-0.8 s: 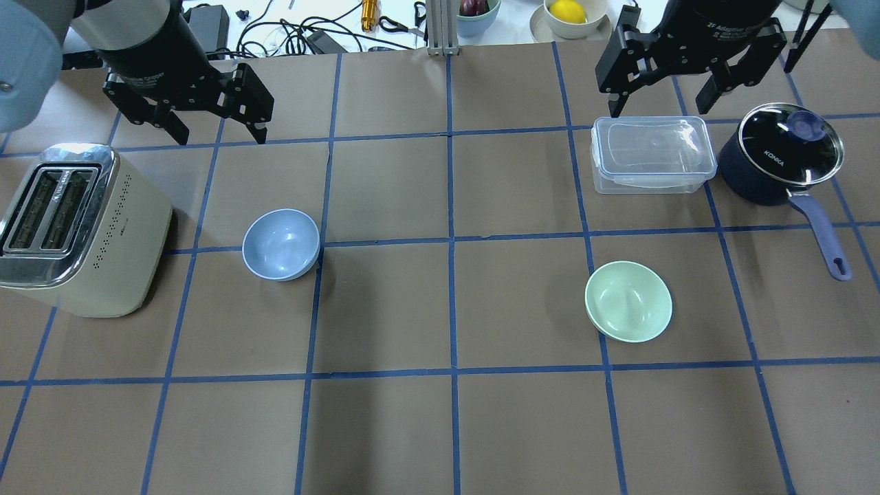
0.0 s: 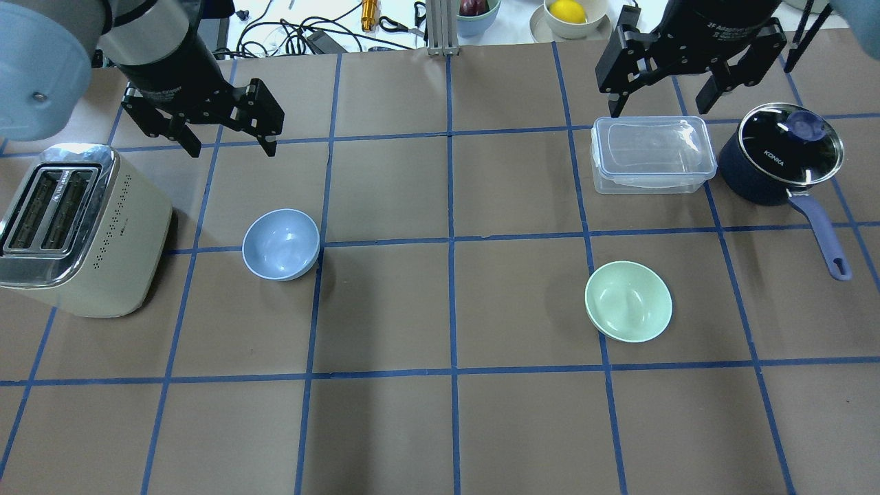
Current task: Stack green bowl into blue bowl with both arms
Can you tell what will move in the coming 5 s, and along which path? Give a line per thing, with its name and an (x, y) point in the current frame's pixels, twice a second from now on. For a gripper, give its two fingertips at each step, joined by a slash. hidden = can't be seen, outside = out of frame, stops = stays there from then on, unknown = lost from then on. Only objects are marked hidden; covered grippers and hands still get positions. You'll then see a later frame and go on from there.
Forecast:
blue bowl: (280, 245) (280, 245) (280, 245) (287, 244) (320, 243) (353, 242) (389, 248) (425, 255) (444, 260) stops
green bowl: (628, 301) (628, 301) (628, 301) (628, 301) (628, 301) (628, 301) (630, 302) (632, 302) (632, 300) (610, 259) (527, 218)
robot's left gripper: (203, 153)/(271, 152) (260, 207)/(317, 207) (297, 256)/(346, 257) (307, 257)/(347, 258) (327, 244)/(333, 244) (387, 223)/(389, 223) (454, 243)/(457, 243) (473, 251)/(478, 250) (442, 222)/(480, 216) (340, 182)/(398, 180) (201, 166)/(266, 169)
robot's right gripper: (615, 111)/(696, 108) (615, 111)/(696, 109) (620, 114)/(700, 111) (623, 125)/(702, 122) (671, 167)/(743, 164) (679, 226)/(740, 224) (667, 276)/(722, 275) (650, 304)/(695, 303) (666, 305)/(671, 305) (653, 270)/(656, 270) (566, 215)/(569, 215)

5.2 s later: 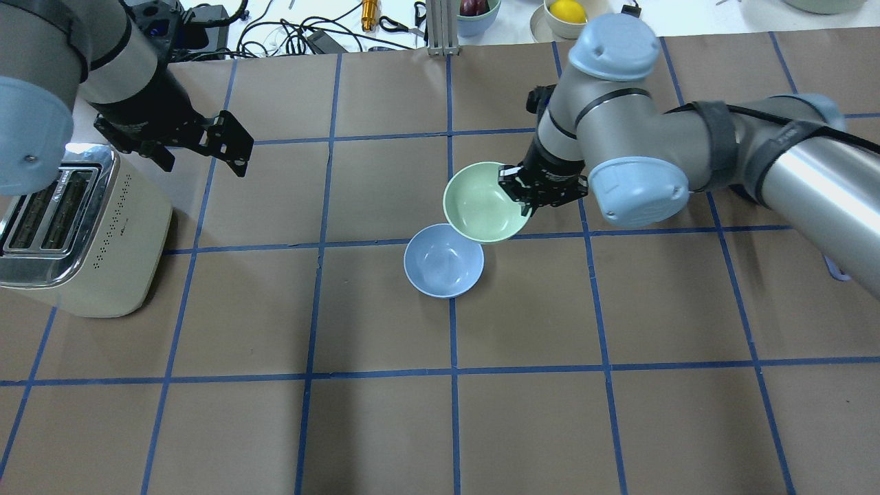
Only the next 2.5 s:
green bowl: (487, 202) (439, 233) (440, 249) (444, 256) stops
robot's right gripper: (526, 212)/(529, 212) (473, 240)/(476, 240) (473, 252)/(478, 252) (477, 218)/(511, 221) (505, 154)/(573, 154) (582, 138)/(659, 129)

